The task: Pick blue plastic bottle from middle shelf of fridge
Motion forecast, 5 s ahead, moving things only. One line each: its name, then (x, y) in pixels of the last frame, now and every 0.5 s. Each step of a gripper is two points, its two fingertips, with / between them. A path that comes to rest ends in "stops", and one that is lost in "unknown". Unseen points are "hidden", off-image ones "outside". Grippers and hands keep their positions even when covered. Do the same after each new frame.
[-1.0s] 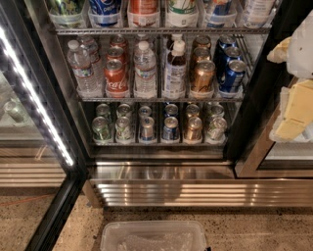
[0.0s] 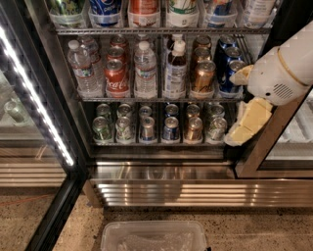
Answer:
blue-labeled plastic tea bottle: (175, 70) (175, 70) (175, 70) (175, 70) (175, 70) (175, 70) (175, 70) (173, 70) (167, 69) (165, 71) (163, 73)
second blue-labeled tea bottle: (174, 56) (174, 56) (174, 56) (174, 56) (174, 56) (174, 56) (174, 56) (172, 56) (165, 56) (161, 56) (161, 56)
robot gripper with yellow fingers: (226, 142)/(230, 79) (186, 123)/(193, 73) (175, 116)/(184, 70) (174, 112)/(185, 65) (176, 99)/(190, 50) (177, 94)/(192, 45) (173, 95)/(190, 48) (164, 99)/(184, 53) (152, 101)/(172, 57) (151, 100)/(169, 59) (150, 94)/(164, 60)

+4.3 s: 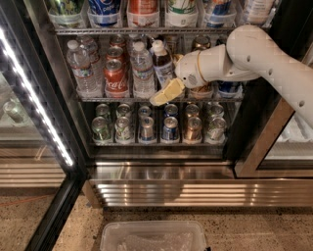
blue-labeled plastic tea bottle: (165, 70) (163, 72) (162, 75) (160, 76) (160, 76) (165, 72) (169, 69) (169, 77) (169, 76) (171, 77) (172, 79)
clear water bottle: (143, 71) (140, 71) (138, 71) (136, 71) (135, 71) (141, 71) (144, 72) (143, 75) stops
second blue-labeled tea bottle: (161, 56) (161, 56) (161, 56) (160, 56) (160, 56) (159, 58) (159, 59) (157, 61) stops
robot gripper with yellow fingers: (151, 102)/(171, 58) (150, 96)/(165, 60) (150, 89)/(160, 61) (149, 85)/(156, 62) (149, 84)/(156, 62) (153, 75)/(162, 54) (158, 70)/(169, 48) (163, 78)/(174, 50) (163, 76)/(173, 49) (165, 77)/(176, 49) (166, 80)/(177, 51)

